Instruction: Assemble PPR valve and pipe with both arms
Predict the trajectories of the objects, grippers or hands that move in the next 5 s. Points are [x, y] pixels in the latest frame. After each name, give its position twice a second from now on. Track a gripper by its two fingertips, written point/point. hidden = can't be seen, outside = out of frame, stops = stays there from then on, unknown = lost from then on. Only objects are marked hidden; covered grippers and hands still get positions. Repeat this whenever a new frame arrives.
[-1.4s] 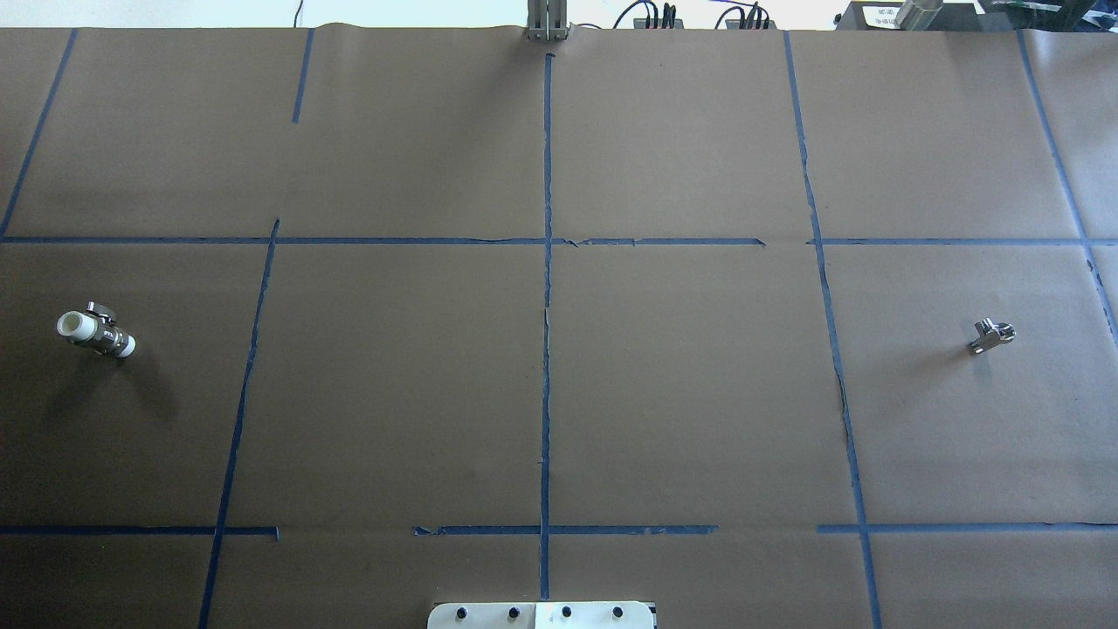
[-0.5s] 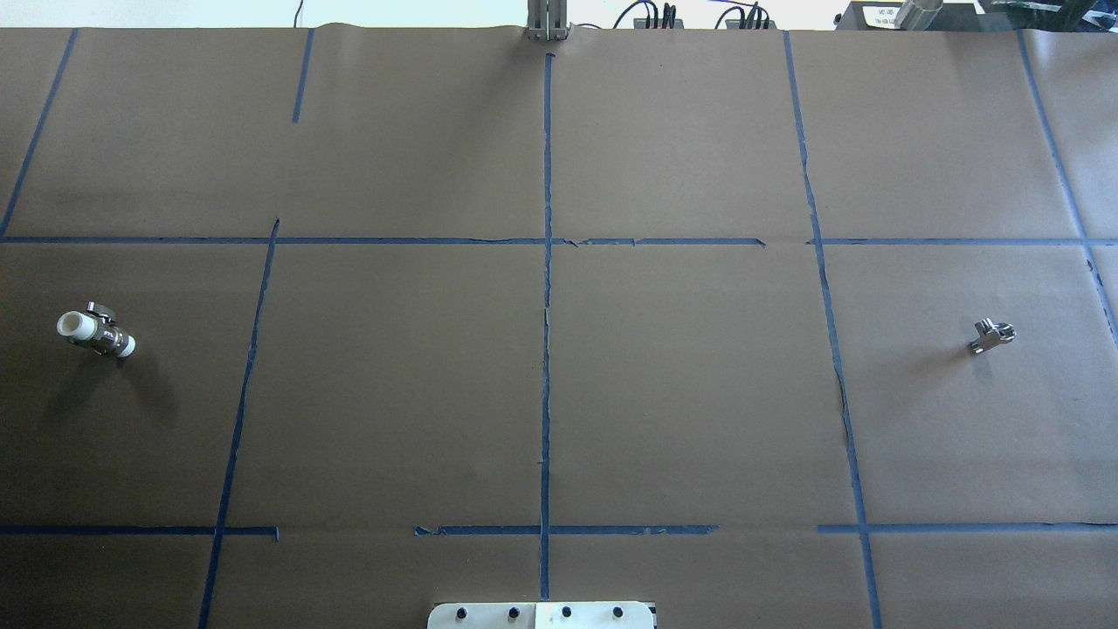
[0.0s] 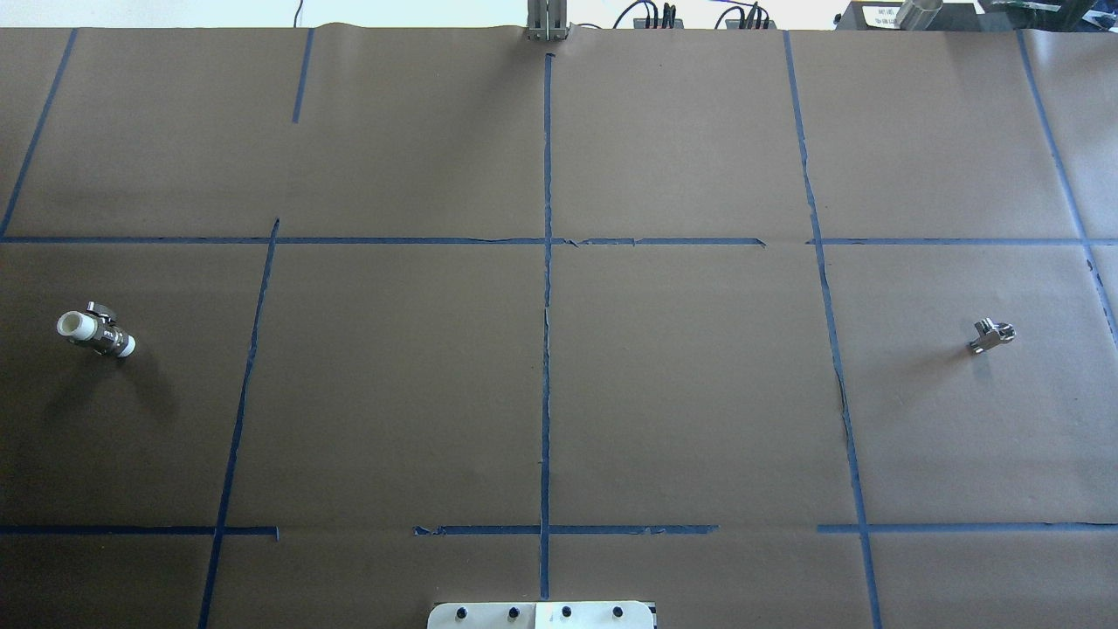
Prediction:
white PPR valve with metal body: [96, 332] [96, 332] [96, 332] [96, 332] [96, 332] [96, 332] [103, 332] [168, 299] [310, 292] [461, 294] [492, 296]
robot's left gripper: outside outside outside [10, 285]/[77, 286] [51, 316]/[118, 317] [57, 327]/[120, 328] [79, 334]/[111, 334] [138, 301]/[171, 302] [303, 274]/[338, 279] [455, 290]/[490, 294] [519, 295]/[551, 299]

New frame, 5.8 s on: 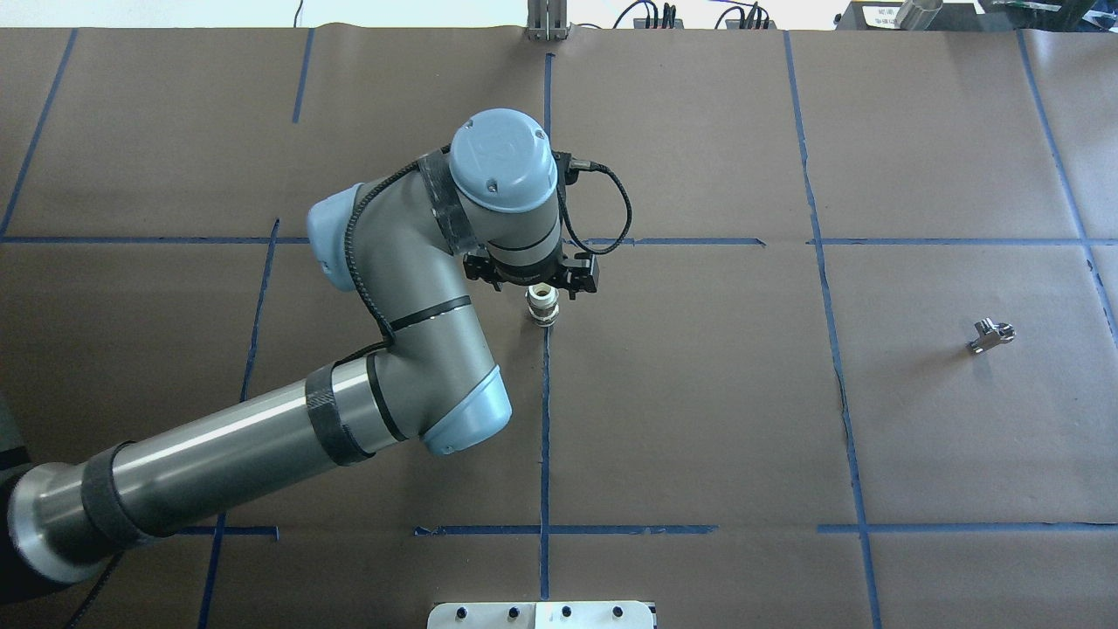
small chrome pipe fitting: [990, 337] [990, 337] [990, 337] [990, 337] [990, 337] [990, 337] [990, 337] [990, 335] [992, 328] [967, 309] [897, 273]
robot's left gripper: [500, 284]/[568, 293] [370, 239]/[440, 255] [84, 169]/[151, 197] outside outside stops
robot's right gripper: outside outside outside [1083, 240]/outside [977, 276]/[1035, 261] [967, 343]/[1022, 325] [970, 364]/[1009, 350] [980, 352]/[997, 346] [982, 340]/[1002, 334] [987, 327]/[1003, 322] [937, 270]/[955, 265]

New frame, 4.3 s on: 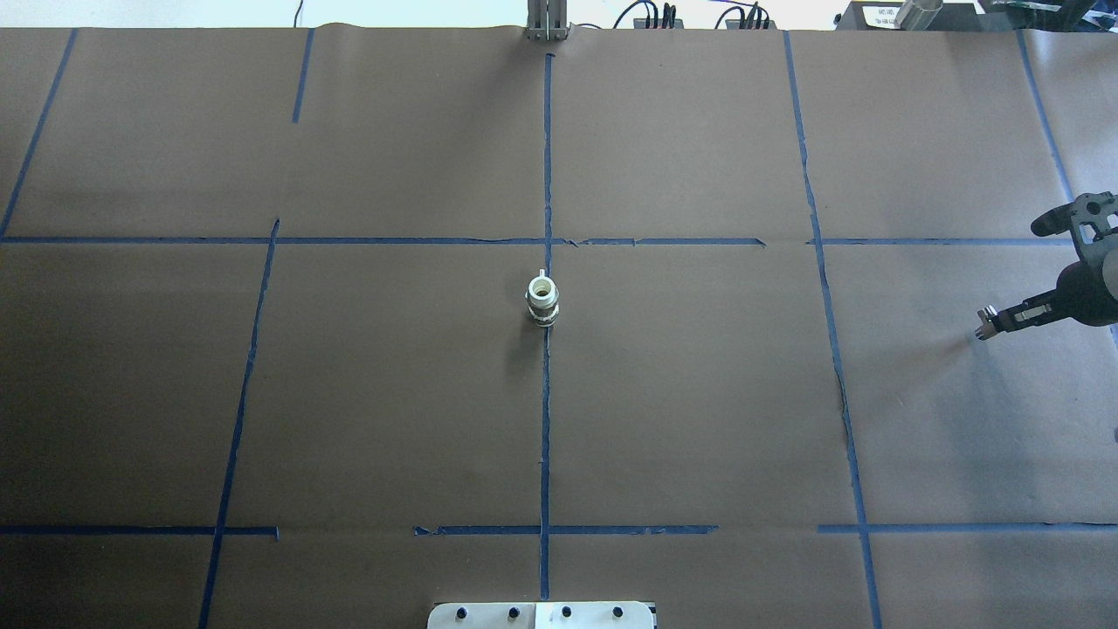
small chrome pipe fitting: [996, 323] [926, 288] [856, 252] [775, 230] [659, 247] [573, 269] [542, 280] stops
robot's right gripper: [985, 333]/[1001, 328] [971, 301]/[988, 296] [860, 235]/[879, 231] [719, 230]/[740, 229] [587, 254]/[610, 255] [530, 274]/[552, 276] stops

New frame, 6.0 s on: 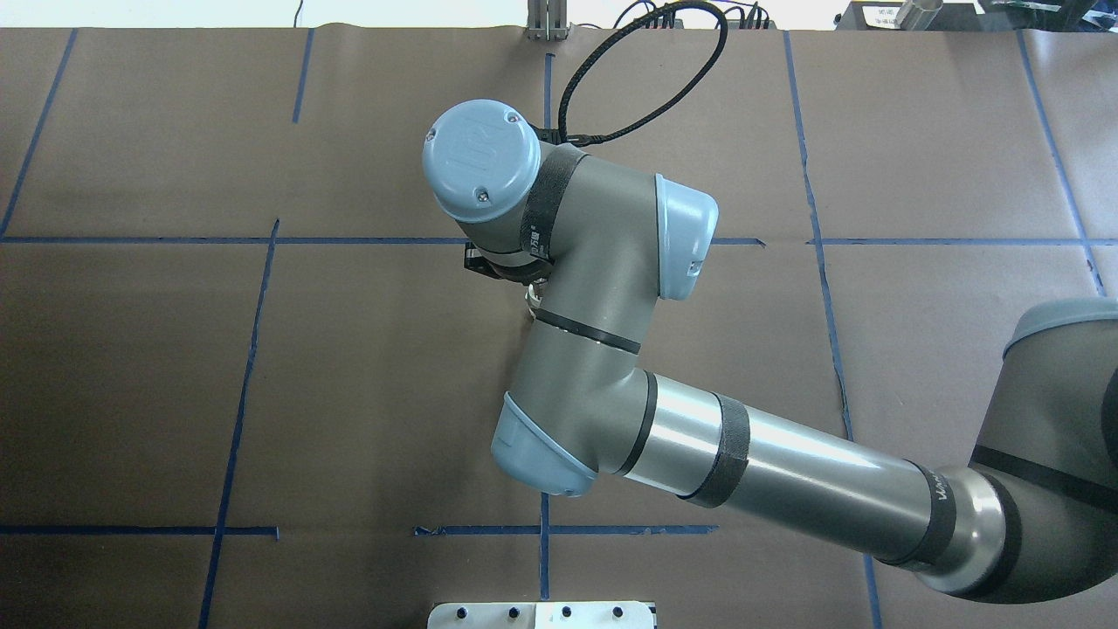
robot's right gripper: [526, 280]/[547, 281] [528, 282]/[549, 282] [531, 279]/[552, 280] [531, 282]/[552, 282] [524, 284]/[547, 285] [502, 281]/[564, 282] [541, 226]/[614, 226] [733, 155]/[801, 145] [979, 166]/[1042, 145] outside outside

